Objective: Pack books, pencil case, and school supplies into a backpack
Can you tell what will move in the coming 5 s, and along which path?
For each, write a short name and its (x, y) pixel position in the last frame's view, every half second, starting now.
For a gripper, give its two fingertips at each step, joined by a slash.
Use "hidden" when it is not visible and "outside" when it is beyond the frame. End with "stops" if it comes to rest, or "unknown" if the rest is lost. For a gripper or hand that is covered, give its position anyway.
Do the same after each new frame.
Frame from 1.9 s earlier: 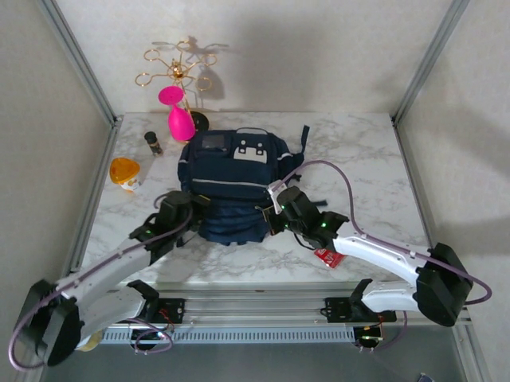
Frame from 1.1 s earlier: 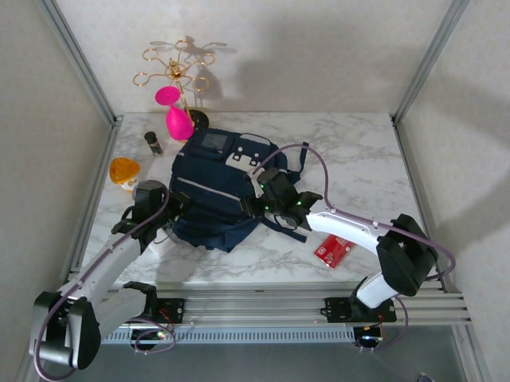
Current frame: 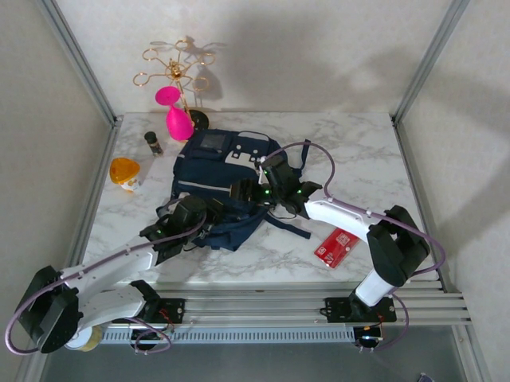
navy backpack: (226, 185) (227, 184) (227, 184) (228, 183) (228, 183) (228, 186) (229, 188) (230, 188) (231, 189) (243, 192) (254, 194)
left gripper: (223, 206)/(219, 216) (226, 203)/(222, 213) (227, 201)/(223, 211) (228, 201)/(223, 211) (228, 201)/(223, 211) (222, 202)/(219, 213) (221, 204)/(218, 215) (223, 207)/(219, 217) (225, 208)/(220, 218) (239, 211)/(233, 220) (254, 212)/(248, 221)
right gripper: (231, 188)/(231, 197) (237, 191)/(237, 201) (245, 200)/(245, 211) (246, 205)/(246, 214) (249, 208)/(250, 215) (266, 199)/(267, 206) (275, 186)/(275, 194) (268, 172)/(268, 181) (258, 166)/(257, 175) (273, 173)/(272, 182) (285, 179)/(285, 187)

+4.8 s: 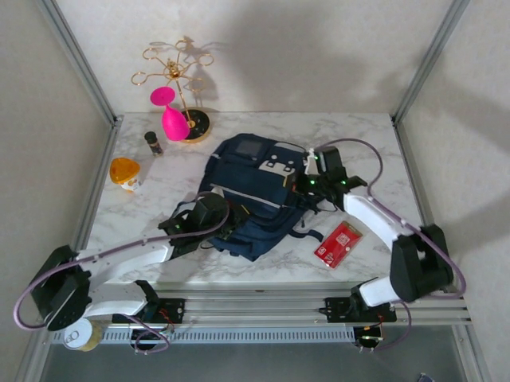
navy backpack: (252, 195) (258, 192) (265, 189) (272, 185) (272, 185) (270, 181) (263, 165) stops
left gripper: (249, 213)/(243, 222) (260, 210)/(255, 218) (271, 206)/(267, 215) (282, 202)/(279, 211) (272, 201)/(269, 210) (264, 201)/(261, 211) (262, 203)/(259, 212) (266, 183)/(264, 194) (268, 184)/(266, 195) stops
right gripper: (285, 179)/(285, 187) (284, 179)/(285, 186) (284, 178)/(285, 185) (283, 177)/(284, 184) (285, 174)/(287, 180) (285, 166)/(286, 173) (278, 148)/(278, 156) (280, 151)/(280, 159) (281, 155)/(282, 165) (282, 159)/(284, 172) (280, 170)/(282, 180)

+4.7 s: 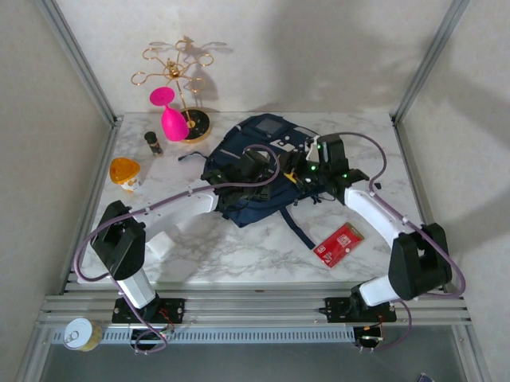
navy backpack: (265, 167) (265, 168) (265, 168) (265, 171) (271, 172) (275, 169) (267, 171) stops
left gripper: (270, 185)/(268, 195) (272, 185)/(269, 196) (272, 187)/(270, 197) (279, 190)/(276, 200) (282, 192)/(279, 202) (302, 192)/(298, 202) (300, 197)/(296, 207) (288, 197)/(284, 206) stops
right gripper: (282, 161)/(285, 174) (278, 176)/(280, 185) (278, 179)/(280, 188) (284, 180)/(286, 188) (296, 171)/(298, 179) (297, 164)/(299, 170) (283, 167)/(284, 174) (277, 168)/(279, 174) stops

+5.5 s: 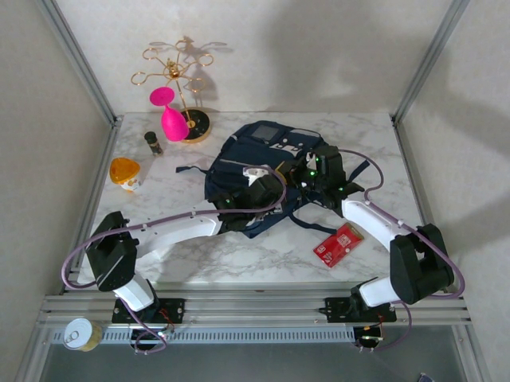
left gripper: (286, 198)/(282, 208) (291, 193)/(287, 204) (287, 195)/(283, 205) (267, 197)/(264, 208) (279, 197)/(276, 207) (292, 197)/(288, 207) (285, 198)/(282, 208) (275, 199)/(273, 209) (281, 201)/(278, 211) (293, 203)/(289, 212) (284, 203)/(281, 213)

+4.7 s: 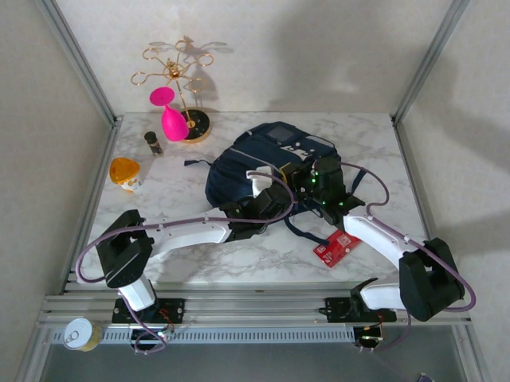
left gripper: (293, 202)/(289, 212) (276, 204)/(273, 213) (263, 204)/(259, 214) (262, 203)/(256, 214) (269, 194)/(262, 207) (274, 191)/(268, 201) (270, 189)/(265, 197) (261, 186)/(256, 195) (263, 192)/(258, 201) stops
right gripper: (280, 168)/(282, 174) (278, 171)/(280, 177) (279, 174)/(281, 180) (281, 175)/(283, 181) (281, 175)/(283, 181) (281, 174)/(283, 181) (281, 173)/(283, 180) (280, 171)/(283, 178) (280, 174)/(283, 181) (287, 169)/(289, 176) (299, 156)/(304, 165)

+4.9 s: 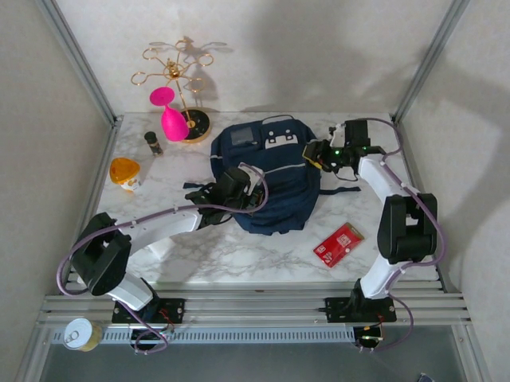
red stationery pack: (339, 244) (339, 244) (339, 244) (339, 244) (339, 244) (339, 244) (339, 243) (339, 239) (337, 226) (334, 206) (332, 196)
left gripper: (263, 195)/(258, 204) (265, 197)/(261, 205) (264, 196)/(259, 205) (246, 192)/(241, 203) (266, 202)/(262, 214) (305, 225)/(301, 237) (330, 240)/(326, 251) (328, 237)/(324, 248) (317, 226)/(312, 238) (291, 204)/(285, 217) (274, 194)/(266, 207)
right gripper: (304, 152)/(304, 158) (288, 167)/(301, 183) (288, 166)/(293, 176) (297, 161)/(299, 167) (315, 162)/(316, 174) (330, 205)/(336, 220) (337, 236)/(347, 251) (337, 235)/(344, 248) (338, 229)/(343, 236) (337, 210)/(340, 216) (336, 202)/(338, 207)

